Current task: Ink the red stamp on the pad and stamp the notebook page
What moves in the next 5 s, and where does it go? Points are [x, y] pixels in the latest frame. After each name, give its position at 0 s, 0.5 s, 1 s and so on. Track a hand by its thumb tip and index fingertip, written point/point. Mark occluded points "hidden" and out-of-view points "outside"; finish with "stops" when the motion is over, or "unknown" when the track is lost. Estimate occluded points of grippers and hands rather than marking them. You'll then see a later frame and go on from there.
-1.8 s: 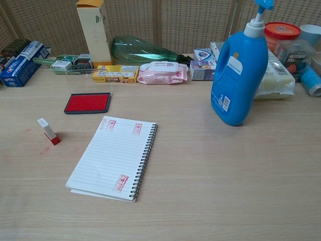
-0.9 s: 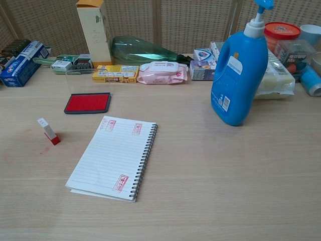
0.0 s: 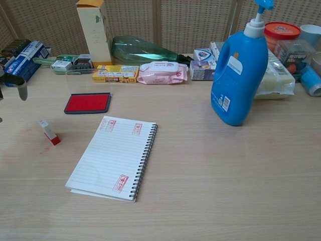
white stamp with red base: [49, 132] [49, 132] [49, 132] [49, 132] [49, 132] [50, 131] [51, 129] [50, 103] [60, 88] [72, 90] [77, 94]
grey robot hand: [2, 120]/[24, 99] [30, 123]/[49, 110] [35, 126]/[53, 115] [39, 128]/[55, 119] [40, 128]/[55, 121] [43, 128]/[55, 123] [43, 126]/[51, 124] [41, 99]/[50, 98] [53, 83]/[60, 83] [67, 84]/[73, 86] [72, 87]/[79, 89]

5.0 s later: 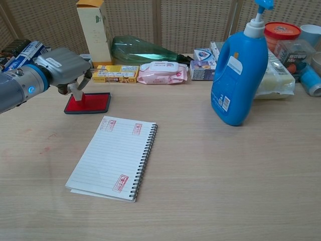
white stamp with red base: [77, 94] [79, 95] [79, 96] [84, 85] [84, 101] [76, 135] [74, 159] [75, 166] [75, 168] [76, 169] [74, 155]
grey robot hand: [72, 87]/[79, 89] [75, 90]/[81, 92] [76, 91]/[82, 93] [79, 78]/[85, 80] [75, 95]/[84, 96] [65, 130]/[75, 131] [63, 153]/[73, 155] [64, 160]/[74, 163] [65, 163]/[74, 167] [67, 165]/[76, 169] [64, 151]/[75, 153]

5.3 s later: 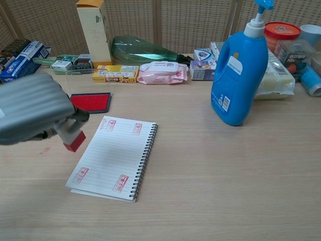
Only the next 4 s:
white stamp with red base: [69, 135] [41, 101] [32, 118] [36, 127] [41, 127] [45, 129] [49, 131] stops
grey robot hand: [58, 130]/[70, 131] [29, 97]/[41, 97] [23, 114]/[32, 112] [28, 122]/[36, 121] [32, 122]/[40, 121] [36, 122]/[43, 120] [37, 118]/[43, 114] [26, 100]/[32, 95] outside

